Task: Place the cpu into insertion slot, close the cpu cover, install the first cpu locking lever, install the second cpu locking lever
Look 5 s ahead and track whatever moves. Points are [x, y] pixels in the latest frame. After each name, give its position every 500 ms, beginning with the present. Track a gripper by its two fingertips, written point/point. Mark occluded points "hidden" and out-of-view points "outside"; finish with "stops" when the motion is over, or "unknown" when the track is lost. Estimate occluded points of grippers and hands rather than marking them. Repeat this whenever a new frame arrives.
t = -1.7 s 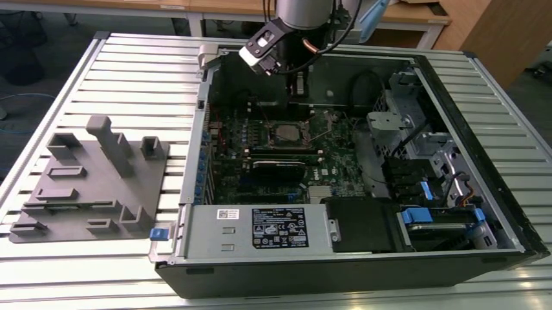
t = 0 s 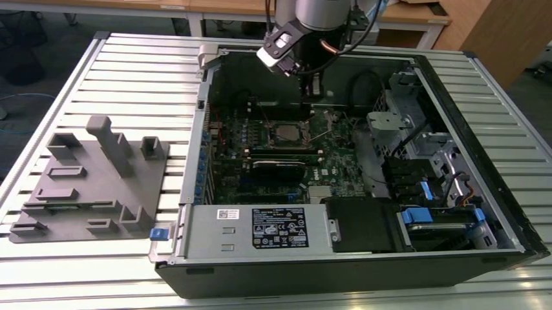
gripper: [306, 116]/[306, 116] [313, 116]/[313, 116] [319, 116]/[319, 116] [325, 116]/[325, 116] [332, 117]/[332, 117] [337, 117]/[337, 117] stops

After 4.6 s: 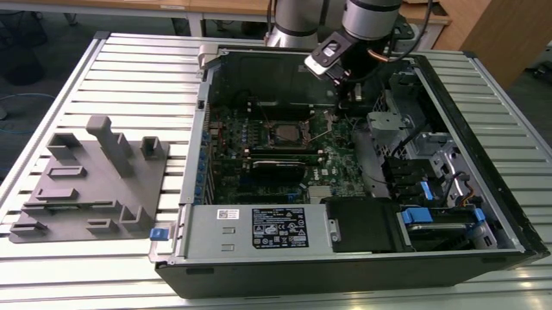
bent metal CPU locking lever: [324, 130] [324, 130] [324, 130] [324, 130] [324, 130] [324, 129] [321, 128] [316, 125] [310, 123] [306, 122] [303, 121]
gripper: [339, 119]/[339, 119] [340, 121]/[340, 121] [340, 123]/[340, 123] [339, 126]/[339, 125] [338, 128]/[338, 128] [338, 128]/[338, 128] [332, 129]/[332, 128] [324, 129]/[324, 129] [319, 129]/[319, 129] [316, 129]/[316, 129] [310, 129]/[310, 129]

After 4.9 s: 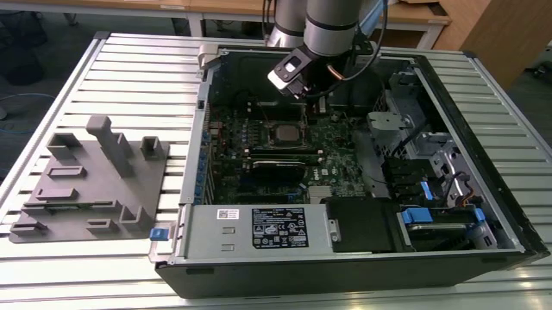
bent metal CPU locking lever: [303, 121] [302, 122] [301, 122] [300, 122] [299, 122] [297, 123] [292, 125] [291, 127] stops
gripper: [311, 129]/[311, 129] [306, 129]/[306, 129] [306, 129]/[306, 129] [304, 129]/[304, 129] [303, 129]/[303, 129] [301, 129]/[301, 129] [295, 130]/[295, 130] [292, 131]/[292, 131] stops

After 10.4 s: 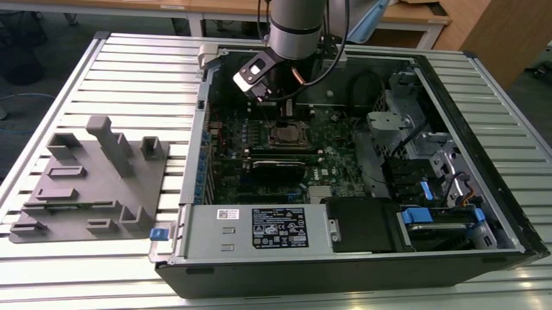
gripper: [283, 132]/[283, 132] [283, 132]/[283, 132] [278, 132]/[278, 132] [272, 132]/[272, 132] [266, 132]/[266, 132] [265, 128]/[265, 128] [265, 125]/[265, 125] [265, 122]/[265, 122] [265, 120]/[265, 120] [262, 120]/[262, 120] [260, 120]/[260, 119]

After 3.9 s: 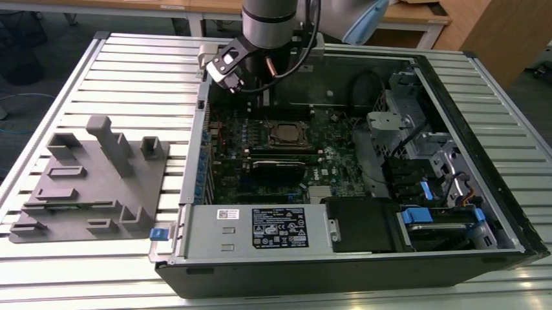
gripper: [265, 120]/[265, 120] [262, 120]/[262, 120] [260, 120]/[260, 120] [259, 117]/[259, 117] [258, 117]/[258, 117] [254, 117]/[254, 117] [252, 116]/[252, 116] [252, 112]/[252, 111] [252, 111]/[252, 111] [255, 111]/[255, 111] [260, 111]/[260, 111]

